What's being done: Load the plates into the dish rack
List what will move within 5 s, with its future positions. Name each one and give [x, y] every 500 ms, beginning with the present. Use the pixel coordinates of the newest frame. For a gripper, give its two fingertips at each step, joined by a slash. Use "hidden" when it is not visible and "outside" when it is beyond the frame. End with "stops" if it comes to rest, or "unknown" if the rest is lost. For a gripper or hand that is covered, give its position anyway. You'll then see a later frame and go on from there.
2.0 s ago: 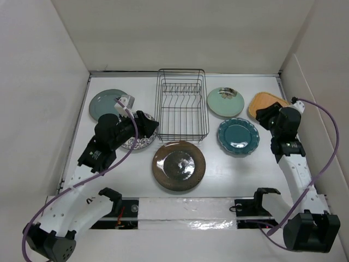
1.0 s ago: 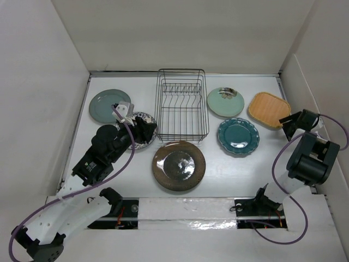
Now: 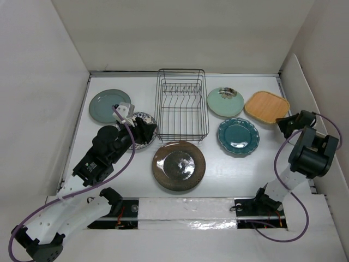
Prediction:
orange woven square plate: [267, 107] [276, 103] [252, 71] [202, 70] [202, 80] [199, 82] [198, 85] stops
robot's right gripper: [278, 120]/[278, 121] [289, 104]/[290, 105] [265, 67]/[266, 68] [210, 60]/[212, 60] [208, 68]/[209, 68] [203, 71]/[205, 71] [202, 78]/[203, 78] [197, 82]/[206, 84] [237, 89]/[237, 89] [254, 141]/[260, 150] [254, 143]/[256, 147]

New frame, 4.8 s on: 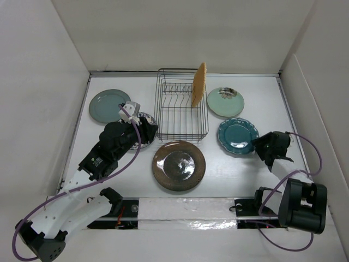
teal scalloped plate: [238, 136] [238, 135] [237, 132] [253, 125] [233, 86] [199, 63] [192, 67] [193, 76] [192, 85] [191, 88] [192, 89]
robot's left gripper: [150, 123]/[157, 125] [149, 123]/[157, 125] [149, 123]/[157, 125] [149, 123]/[157, 125] [150, 124]/[158, 126] [145, 122]/[154, 123] stops
robot's right gripper: [252, 141]/[256, 149] [253, 141]/[255, 145] [254, 139]/[254, 139] [269, 135]/[270, 135] [263, 85]/[263, 85] [204, 45]/[204, 45] [201, 60]/[201, 60] [201, 67]/[201, 67] [194, 76]/[194, 76] [188, 81]/[197, 81] [233, 71]/[233, 71]

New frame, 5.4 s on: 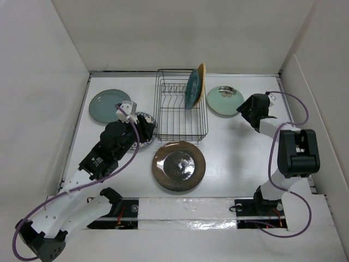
light green flower plate: [226, 100] [226, 100] [226, 100] [225, 99] [219, 83] [211, 64] [204, 45] [189, 67] [185, 80] [191, 77] [194, 77]
robot's left gripper: [146, 123]/[154, 124] [145, 123]/[154, 124] [145, 122]/[154, 123] [144, 122]/[153, 123] [144, 122]/[153, 123] [145, 122]/[153, 123] [143, 124]/[152, 124] [145, 125]/[150, 124] [144, 125]/[153, 123] [154, 126]/[161, 124] [162, 124]/[170, 122]
robot's right gripper: [239, 108]/[246, 115] [232, 108]/[236, 114] [236, 111]/[236, 112] [237, 109]/[237, 110] [244, 111]/[244, 111] [257, 80]/[257, 80] [226, 46]/[226, 46] [199, 67]/[199, 67] [198, 80]/[198, 80] [207, 72]/[207, 72] [207, 68]/[207, 68]

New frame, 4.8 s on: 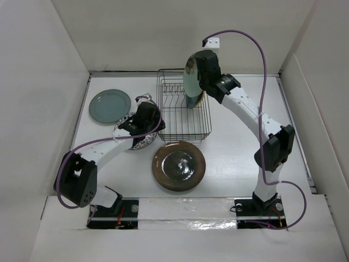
light green flower plate: [193, 75] [196, 78] [196, 78] [194, 79] [193, 78] [191, 85] stops
wire dish rack: [183, 105] [189, 103] stops
robot's left gripper: [157, 125]/[164, 123] [169, 124]/[177, 123] [151, 109]/[167, 105] [137, 107]/[154, 105] [141, 111]/[158, 110] [142, 111]/[158, 110] [143, 111]/[159, 111] [141, 109]/[143, 109] [110, 147]/[119, 135] [117, 146]/[124, 138] [122, 143]/[125, 140]
robot's right gripper: [207, 68]/[207, 68] [208, 70]/[208, 70] [203, 71]/[203, 71] [198, 74]/[198, 74] [202, 68]/[202, 68] [197, 80]/[197, 80] [195, 82]/[205, 81] [207, 85]/[207, 85] [212, 116]/[212, 116] [211, 117]/[213, 117] [217, 116]/[219, 116]

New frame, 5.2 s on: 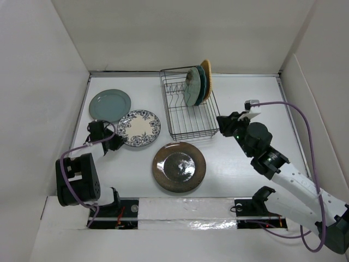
blue and white floral plate: [139, 128] [138, 116] [137, 102] [139, 91] [154, 96] [160, 102] [182, 84] [192, 71] [188, 81] [187, 85] [187, 86]
robot's left gripper: [124, 141]/[125, 139] [120, 135]/[121, 134] [113, 123]/[115, 122] [121, 101]/[122, 100] [132, 105]/[133, 104] [132, 113]/[138, 108] [135, 111]/[142, 107] [137, 112]/[144, 109] [137, 112]/[144, 109] [130, 111]/[138, 107] [122, 112]/[130, 105]
robot's right gripper: [217, 116]/[220, 116] [215, 117]/[217, 117] [196, 112]/[207, 109] [168, 103]/[182, 100] [165, 104]/[172, 102] [170, 103]/[171, 103] [194, 82]/[197, 83] [198, 70]/[201, 70] [195, 79]/[198, 78] [192, 87]/[194, 86] [186, 80]/[202, 80]

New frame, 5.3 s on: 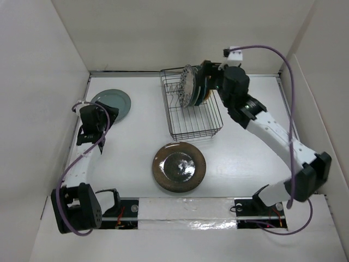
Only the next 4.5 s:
plain gray-green plate: [110, 106] [110, 106] [110, 106] [110, 104] [109, 103] [109, 109] [115, 106] [124, 107] [132, 109] [140, 111]
robot's left gripper: [111, 118]/[117, 109] [101, 127]/[105, 117] [104, 127]/[108, 117] [106, 119]/[107, 116] [97, 111]/[99, 109] [93, 107]/[94, 106] [97, 102]/[98, 100] [105, 90]/[106, 89] [113, 84]/[114, 83] [118, 90]/[119, 89]
robot's right gripper: [199, 70]/[218, 70] [210, 98]/[226, 98] [215, 94]/[230, 95] [215, 94]/[230, 95] [214, 94]/[228, 95] [209, 98]/[212, 98] [177, 113]/[189, 109] [158, 115]/[167, 114] [154, 107]/[159, 105] [158, 104]/[159, 103]

